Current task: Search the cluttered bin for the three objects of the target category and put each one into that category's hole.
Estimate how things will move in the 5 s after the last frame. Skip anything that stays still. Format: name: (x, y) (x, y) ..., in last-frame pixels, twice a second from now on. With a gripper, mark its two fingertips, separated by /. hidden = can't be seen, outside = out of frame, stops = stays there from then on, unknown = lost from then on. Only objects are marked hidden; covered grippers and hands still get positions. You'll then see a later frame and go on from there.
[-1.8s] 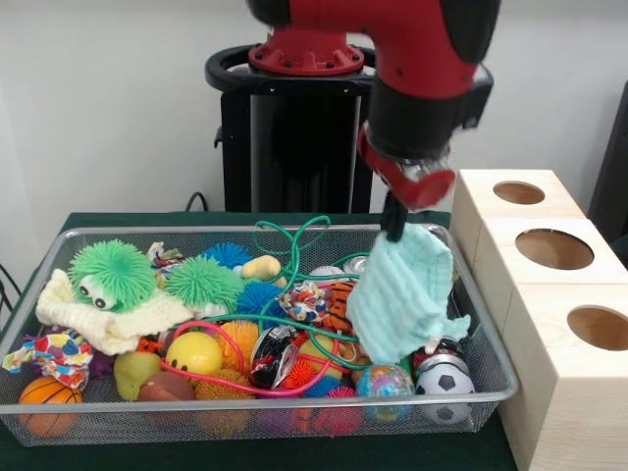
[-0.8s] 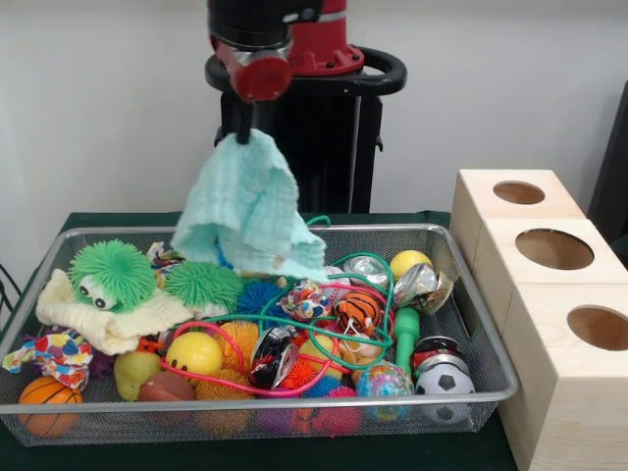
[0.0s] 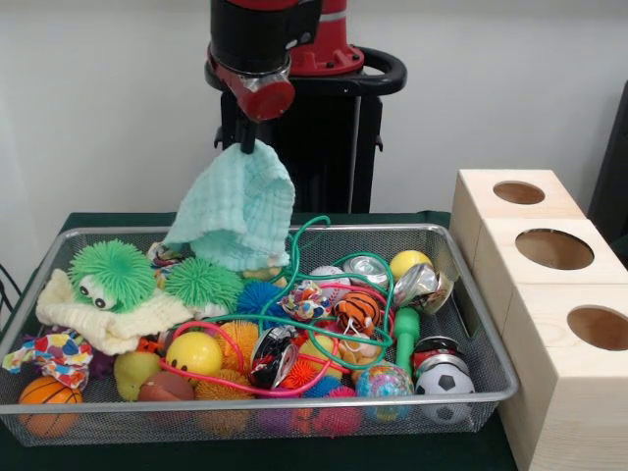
mint green cloth: (235, 211) (255, 214) (276, 217) (343, 244) (399, 303) (415, 334) stops
gripper: (242, 149)/(242, 149) (260, 159)/(260, 159) (269, 164)/(269, 164) (341, 189)/(341, 189) (440, 222)/(422, 209) (434, 221)/(404, 198) (309, 213)/(290, 192) (209, 214)/(197, 196) (148, 222)/(133, 205) (86, 244)/(63, 229) (44, 254)/(17, 240)

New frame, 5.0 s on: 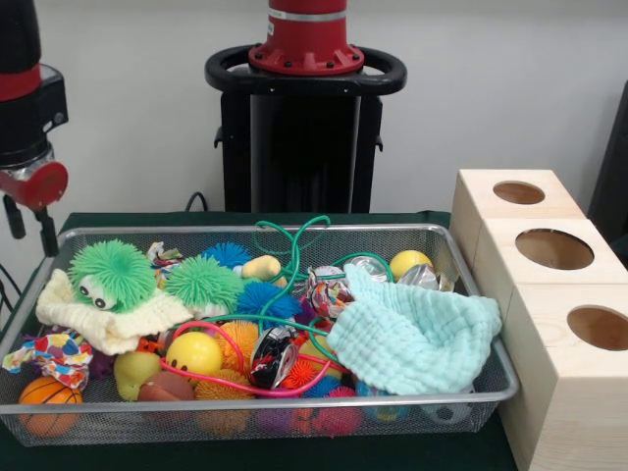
green puffer ball with eyes: (112, 277) (112, 277) (112, 277) (112, 277) (112, 277) (112, 277) (112, 277) (112, 277) (116, 273) (123, 269) (124, 270)
gripper: (44, 254)/(17, 240) (31, 269)/(3, 255) (50, 280)/(21, 267) (63, 311)/(32, 300) (99, 339)/(65, 329) (144, 329)/(111, 320) (157, 321)/(125, 312) (162, 318)/(130, 308) (170, 308)/(139, 296) (186, 307)/(156, 294) (176, 319)/(148, 307)

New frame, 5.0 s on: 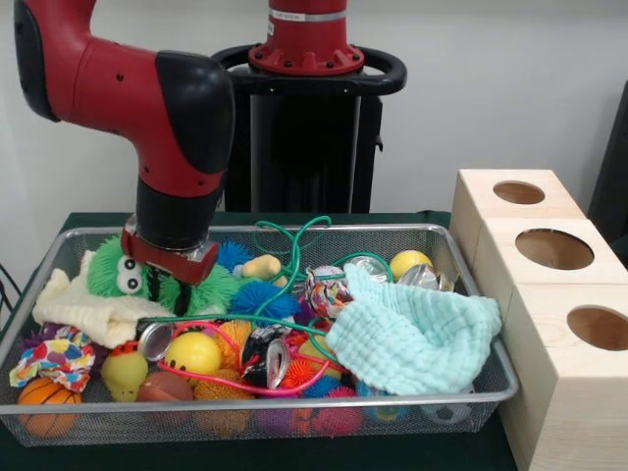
green puffer ball with eyes: (201, 292) (199, 288) (207, 262) (298, 214) (327, 219) (312, 333) (315, 373) stops
green puffer ball with eyes: (124, 270) (129, 269) (133, 265) (135, 265) (135, 265) (135, 265) (135, 265) (135, 265) (135, 265) (151, 267) (165, 265)
gripper: (176, 319)/(148, 307) (162, 305)/(162, 305) (194, 248)/(194, 248) (276, 201)/(276, 201) (304, 205)/(304, 205) (315, 229)/(284, 207) (261, 245)/(233, 223) (117, 266)/(99, 245) (109, 247)/(92, 228) (159, 260)/(139, 244) (195, 261)/(178, 250)

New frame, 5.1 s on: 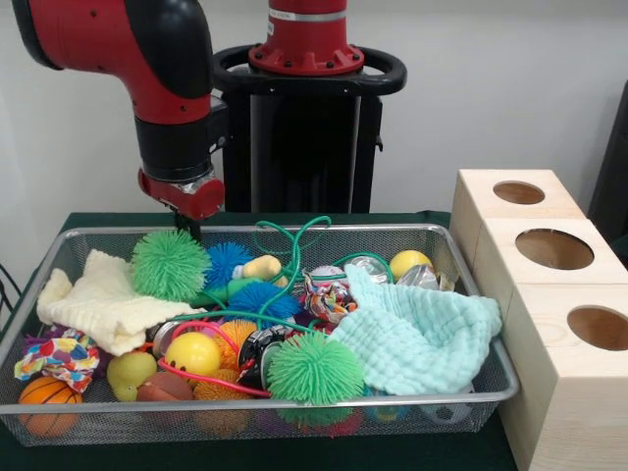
green puffer ball with eyes: (170, 265) (182, 265) (260, 252) (374, 274) (404, 311) stops
gripper: (196, 260)/(180, 251) (196, 243)/(196, 243) (266, 224)/(266, 224) (392, 241)/(376, 236) (376, 240)/(341, 228) (273, 228)/(246, 213) (140, 206)/(120, 190) (99, 201)/(79, 185) (105, 231)/(83, 217) (64, 269)/(40, 256) (56, 300)/(31, 287)

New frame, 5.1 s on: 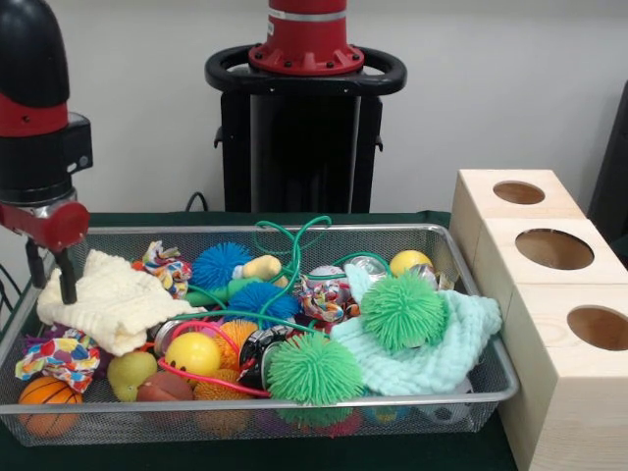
cream cloth: (108, 304) (108, 304) (109, 304) (115, 305) (112, 303) (107, 284) (131, 255) (213, 257) (265, 250) (285, 320) (276, 334)
purple puffer ball: (67, 348) (67, 348) (66, 348) (65, 345) (64, 345) (69, 329) (107, 299) (183, 296) (249, 293) (246, 368) (240, 373)
crumpled polka-dot paper: (60, 358) (64, 360) (68, 360) (87, 362) (99, 364) (97, 368) (99, 372) (99, 372) (99, 372) (99, 371) (99, 362)
gripper: (61, 302)/(37, 289) (86, 310)/(58, 297) (103, 318)/(75, 306) (119, 333)/(91, 323) (101, 329)/(101, 329) (82, 294)/(82, 294) (104, 239)/(104, 239) (183, 240)/(183, 240) (246, 243)/(246, 243) (264, 247)/(227, 235) (200, 234)/(167, 219)

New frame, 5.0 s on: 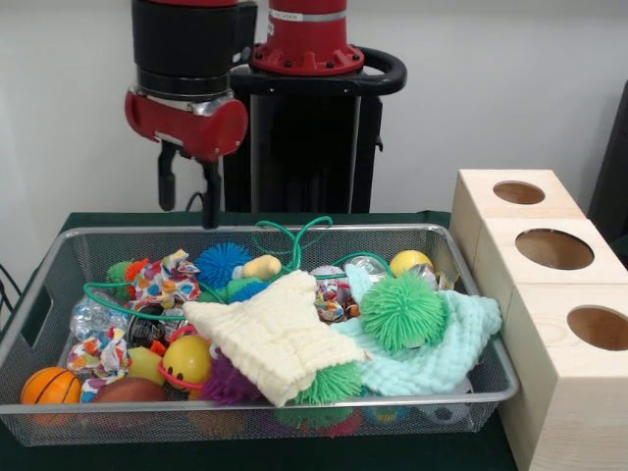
gripper: (208, 236)/(175, 221) (119, 233)/(91, 216) (71, 241)/(45, 224) (76, 256)/(51, 240) (81, 269)/(55, 254) (68, 285)/(42, 269) (54, 305)/(28, 288) (78, 333)/(50, 318) (101, 343)/(71, 328) (113, 338)/(84, 324) (113, 337)/(84, 323)

